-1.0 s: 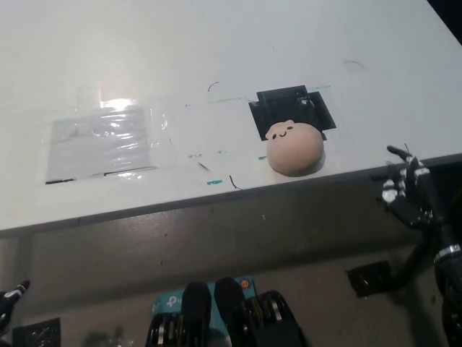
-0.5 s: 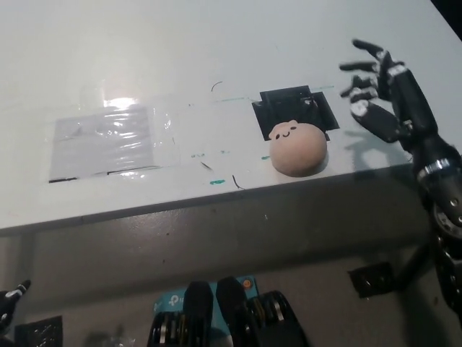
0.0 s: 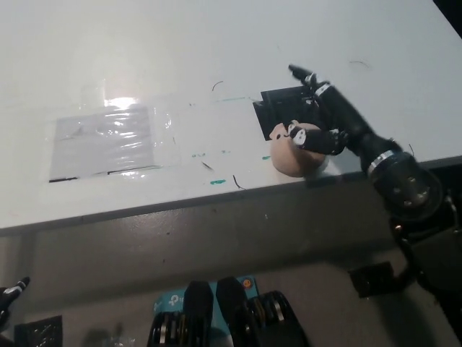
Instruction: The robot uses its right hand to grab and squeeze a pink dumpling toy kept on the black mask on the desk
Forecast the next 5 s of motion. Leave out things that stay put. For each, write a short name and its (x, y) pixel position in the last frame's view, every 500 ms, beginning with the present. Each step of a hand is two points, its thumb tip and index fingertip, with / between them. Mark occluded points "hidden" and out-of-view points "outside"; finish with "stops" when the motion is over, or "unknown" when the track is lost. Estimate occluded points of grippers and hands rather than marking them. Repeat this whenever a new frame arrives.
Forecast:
pink dumpling toy: (297, 149) (295, 146) (284, 148) (276, 155) (291, 144) (296, 77) (302, 73) (312, 125) (309, 132) (308, 130) (314, 131)
left robot hand: (27, 279)/(3, 293) (22, 262)/(10, 290) (8, 241)/(10, 278) (8, 243)/(12, 283) (12, 244)/(18, 284) (6, 240)/(15, 281) (4, 239)/(21, 282) (3, 240)/(26, 277) (2, 241)/(28, 271) (1, 243)/(27, 268) (0, 244)/(26, 267)
right robot hand: (290, 127)/(290, 67) (274, 141)/(289, 102) (261, 145)/(272, 108) (255, 140)/(259, 134) (269, 134)/(280, 118) (278, 53)/(284, 50) (284, 46)/(289, 46) (287, 115)/(295, 92) (282, 130)/(283, 84) (266, 138)/(277, 81) (285, 152)/(300, 92)

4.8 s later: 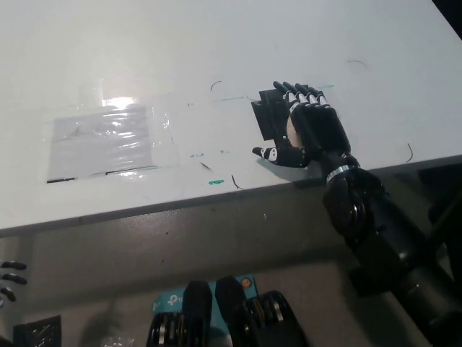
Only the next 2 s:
left robot hand: (0, 244)/(26, 267) (0, 244)/(25, 268) (0, 245)/(27, 271) (0, 247)/(31, 276) (0, 247)/(31, 280)
right robot hand: (253, 150)/(274, 83) (333, 155)/(340, 104) (393, 170)/(395, 132) (407, 188)/(418, 156) (404, 190)/(418, 156)

